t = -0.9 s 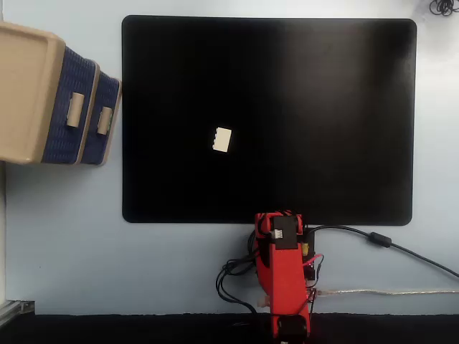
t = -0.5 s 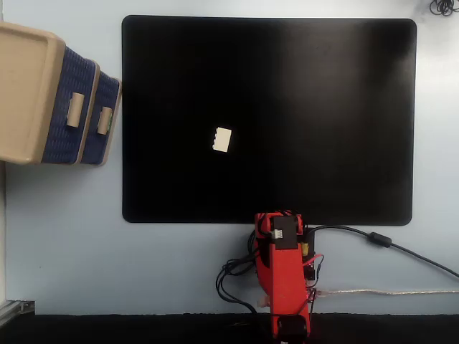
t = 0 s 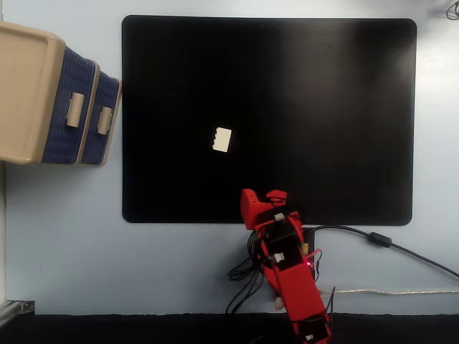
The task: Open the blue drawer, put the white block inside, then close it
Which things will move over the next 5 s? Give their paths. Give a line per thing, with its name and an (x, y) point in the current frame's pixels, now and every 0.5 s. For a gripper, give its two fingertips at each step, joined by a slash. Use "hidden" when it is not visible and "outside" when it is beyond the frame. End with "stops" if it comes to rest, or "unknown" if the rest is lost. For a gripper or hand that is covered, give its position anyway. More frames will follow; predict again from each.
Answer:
blue lower drawer with beige handle: (98, 119) (98, 119) (98, 119) (98, 119) (110, 121) (121, 123) stops
white block: (222, 140) (222, 140) (222, 140) (222, 140) (222, 140) (222, 140) (222, 140) (222, 140) (206, 136) (166, 128) (125, 120)
gripper: (269, 196)/(248, 195) (148, 160)/(133, 160) (124, 128)/(112, 124) (109, 117)/(103, 115) (135, 126)/(132, 125) (162, 135)/(157, 131) (223, 157)/(205, 150) (224, 145)/(207, 142) (225, 138)/(213, 136) (221, 127)/(212, 126) (122, 118)/(112, 113)

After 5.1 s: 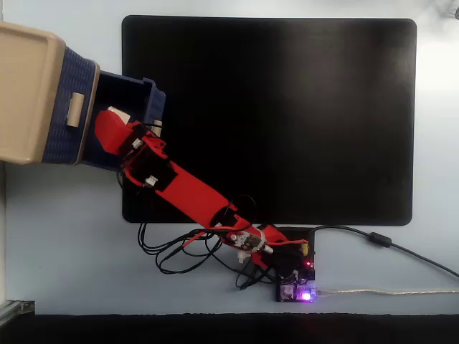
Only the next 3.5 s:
blue lower drawer with beige handle: (122, 124) (122, 124) (122, 124) (105, 120) (98, 119) stops
white block: (117, 118) (125, 123) (125, 123) (102, 118) hidden hidden hidden hidden
gripper: (123, 118)/(113, 113) (183, 133)/(161, 127) (188, 130)/(169, 129) (132, 122)/(111, 120) (144, 128)/(123, 124) (282, 188)/(262, 190) (285, 228)/(267, 226) (285, 228)/(267, 226)

